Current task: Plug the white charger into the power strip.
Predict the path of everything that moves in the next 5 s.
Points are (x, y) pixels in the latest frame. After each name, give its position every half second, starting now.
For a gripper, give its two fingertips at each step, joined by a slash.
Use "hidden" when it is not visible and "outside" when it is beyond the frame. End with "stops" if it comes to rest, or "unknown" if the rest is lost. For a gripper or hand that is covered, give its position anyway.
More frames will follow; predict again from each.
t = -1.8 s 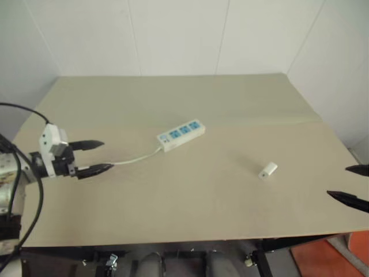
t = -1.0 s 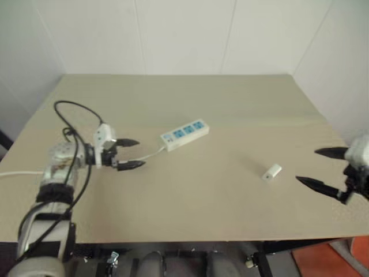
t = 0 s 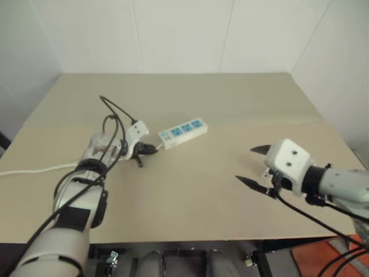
white power strip with blue sockets: (183, 133) (171, 149) (167, 155) (167, 155) (167, 155) (167, 155) (168, 156) (177, 164) (188, 174) (190, 175) (191, 177)
left gripper: (156, 147)/(159, 151) (142, 162)/(145, 168) (136, 155)/(139, 170) (143, 145)/(147, 166) (147, 147)/(154, 165) (146, 150)/(154, 168) (146, 152)/(155, 169) (155, 157)/(161, 175) (166, 163)/(169, 183) (167, 164)/(170, 185) (169, 165)/(172, 187)
right gripper: (250, 150)/(235, 176) (242, 150)/(229, 176) (239, 150)/(227, 176) (241, 150)/(228, 175) (244, 150)/(230, 175) (244, 151)/(230, 175) (244, 151)/(230, 175) (253, 152)/(241, 178) (271, 157)/(271, 186) (264, 162)/(274, 186) (258, 168)/(276, 186)

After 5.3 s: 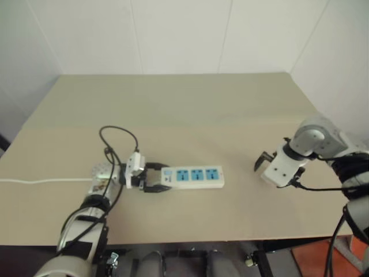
white charger: hidden hidden hidden hidden (239, 114) (209, 131) (189, 151) (181, 161) (181, 164) (182, 166) (182, 168)
right gripper: (254, 171)/(278, 186) (256, 172)/(275, 183) (259, 171)/(269, 178) (253, 158)/(261, 165) (230, 106)/(228, 117) (205, 115)/(202, 119) (184, 136)/(181, 142) (176, 148)/(173, 154) (175, 151)/(173, 158) (176, 154)/(174, 161) (177, 156)/(175, 164)

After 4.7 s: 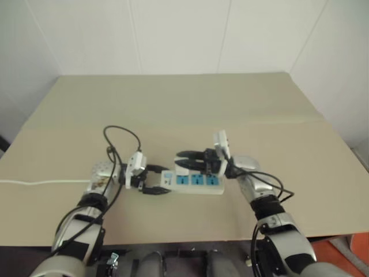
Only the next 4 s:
left gripper: (170, 170)/(172, 191) (170, 170)/(172, 191) (170, 170)/(172, 191) (170, 170)/(171, 191) (169, 170)/(170, 192) (164, 169)/(166, 191) (144, 165)/(145, 188) (124, 161)/(124, 185) (112, 158)/(112, 183)
right gripper: (176, 154)/(174, 162) (178, 158)/(176, 166) (178, 161)/(176, 169) (177, 162)/(175, 171) (177, 160)/(175, 174) (188, 160)/(184, 182) (229, 162)/(225, 187) (270, 165)/(266, 193) (296, 167)/(292, 196)

